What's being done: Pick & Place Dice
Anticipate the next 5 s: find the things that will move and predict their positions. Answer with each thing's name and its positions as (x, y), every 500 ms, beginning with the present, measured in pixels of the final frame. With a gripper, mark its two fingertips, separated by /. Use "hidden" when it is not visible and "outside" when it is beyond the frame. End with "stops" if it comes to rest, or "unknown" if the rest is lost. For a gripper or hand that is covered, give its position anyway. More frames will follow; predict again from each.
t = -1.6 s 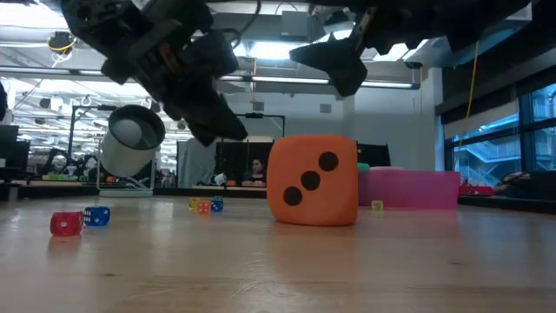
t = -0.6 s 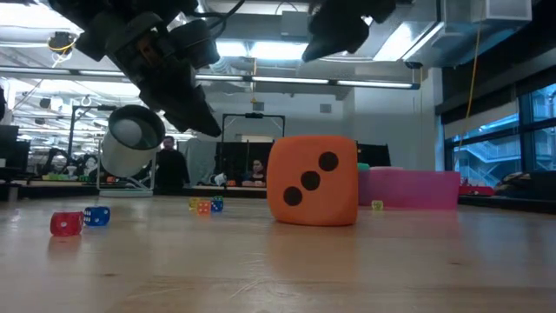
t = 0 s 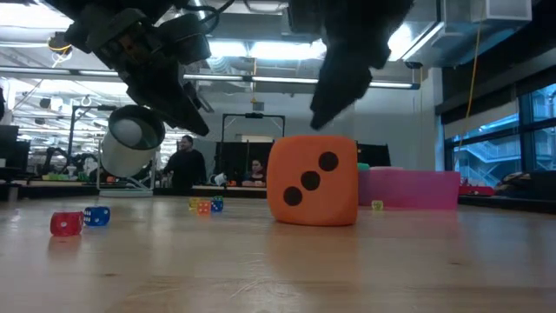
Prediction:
large orange foam die: (313, 180) (313, 180) (313, 180) (313, 180) (313, 177) (314, 173) (317, 172) (320, 171) (329, 171) (347, 163) (375, 135)
robot's right gripper: (314, 110)/(315, 127) (312, 116)/(314, 134) (313, 115)/(312, 134) (310, 117)/(312, 135) (311, 125)/(315, 143) (319, 157)/(323, 163) (324, 169)/(324, 168) (326, 169)/(325, 167) (333, 156)/(332, 155) (353, 140)/(351, 139) (380, 117)/(379, 115)

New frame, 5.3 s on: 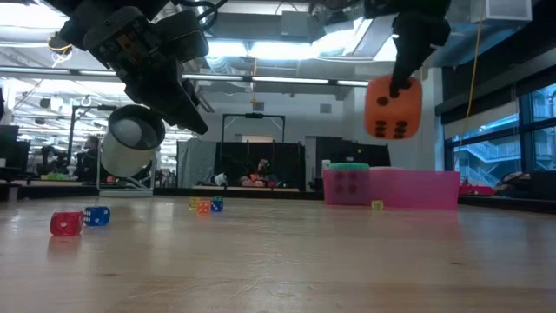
large orange foam die: (393, 107) (398, 112) (395, 152) (393, 168) (391, 181) (391, 185) stops
robot's left gripper: (202, 128)/(200, 126) (202, 128)/(200, 126) (202, 128)/(201, 127) (203, 128)/(202, 127) (204, 128)/(203, 127) (204, 129)/(203, 128) (213, 119)/(212, 118) (198, 84)/(198, 83) (199, 86)/(199, 85) (193, 104)/(192, 103) (198, 95)/(198, 94)
robot's right gripper: (395, 89)/(395, 87) (398, 99)/(398, 96) (395, 139)/(395, 137) (392, 158)/(391, 156) (390, 169)/(390, 159) (374, 135)/(376, 125) (318, 65)/(322, 79) (325, 40)/(321, 70) (275, 74)/(283, 100) (294, 104)/(306, 114) (357, 168)/(375, 172)

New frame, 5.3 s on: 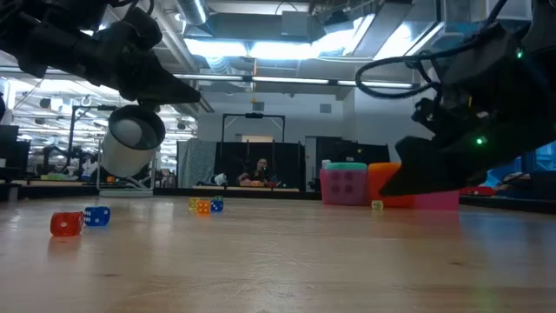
small pale yellow die: (377, 205) (377, 205) hidden hidden hidden (371, 204) (370, 204) (369, 204) (366, 204) stops
robot's right gripper: (380, 194)/(401, 193) (381, 203)/(402, 200) (366, 210)/(388, 208) (368, 211)/(383, 209) (376, 210)/(376, 210) (368, 209)/(370, 209) (358, 205)/(376, 210) (364, 203)/(382, 204) (348, 192)/(365, 196) (339, 190)/(356, 194) (339, 197)/(356, 201)

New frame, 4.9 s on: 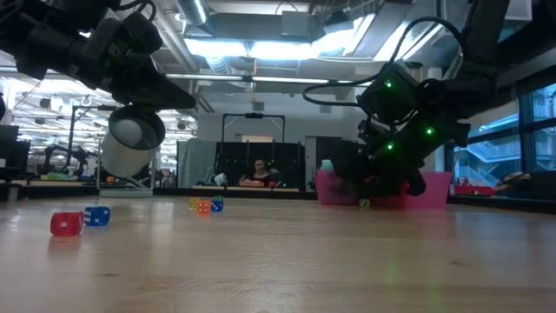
small pale yellow die: (364, 203) (364, 203) (352, 204) (343, 205) (343, 205) (343, 205) (343, 205) (343, 205) (343, 205) (342, 205) hidden
robot's left gripper: (193, 99)/(192, 98) (193, 99)/(192, 98) (193, 99)/(192, 98) (192, 101)/(191, 100) (191, 103)/(190, 101) (192, 101)/(191, 100) (192, 101)/(191, 100) (192, 101)/(191, 100) (192, 101)/(191, 100) (192, 102)/(191, 100) (204, 100)/(204, 93)
robot's right gripper: (339, 196)/(356, 200) (341, 202)/(358, 205) (316, 196)/(332, 200) (300, 175)/(313, 174) (352, 196)/(359, 191) (361, 196)/(365, 194) (350, 210)/(354, 209) (339, 211)/(344, 209) (341, 210)/(343, 210) (335, 202)/(336, 203) (291, 126)/(291, 126)

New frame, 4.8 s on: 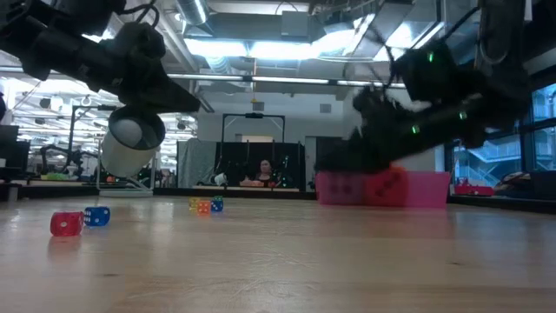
small pale yellow die: hidden hidden (268, 88) (268, 88) (268, 89) (268, 90) (269, 87) (273, 73) (271, 74) hidden hidden
robot's left gripper: (198, 103)/(198, 100) (222, 88)/(223, 68) (267, 92)/(269, 68) (276, 89)/(277, 67) (276, 88)/(277, 73) (275, 86)/(276, 81) (276, 78)/(276, 75) (277, 66)/(277, 63) (275, 66)/(274, 64) (295, 69)/(295, 68) (320, 78)/(320, 78)
robot's right gripper: (314, 169)/(314, 170) (271, 98)/(271, 97) (267, 88)/(267, 86) (269, 93)/(270, 91) (268, 91)/(268, 90) (268, 92)/(268, 90) (267, 92)/(268, 88) (270, 99)/(272, 95) (290, 82)/(295, 77) (339, 54)/(341, 63) (372, 35)/(364, 60)

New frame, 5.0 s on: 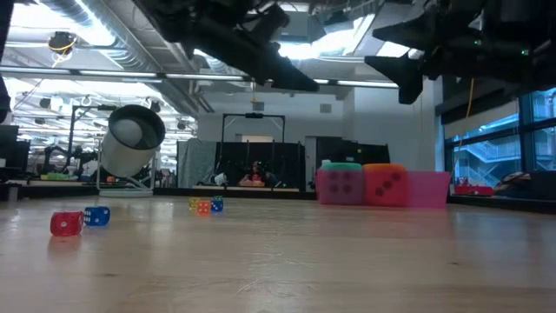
robot's left gripper: (320, 78)/(320, 78) (345, 64)/(345, 65) (348, 58)/(348, 59) (344, 66)/(344, 67) (343, 64)/(343, 66) (343, 62)/(343, 64) (341, 63)/(342, 65) (334, 50)/(336, 60) (304, 45)/(304, 50) (271, 69)/(271, 70) (266, 79)/(266, 81)
robot's right gripper: (372, 35)/(364, 60) (362, 65)/(356, 90) (355, 53)/(345, 80) (338, 50)/(327, 77) (337, 54)/(329, 74) (336, 58)/(330, 72) (334, 62)/(332, 68) (334, 63)/(332, 68) (337, 66)/(335, 71) (345, 97)/(345, 99) (351, 106)/(351, 105)

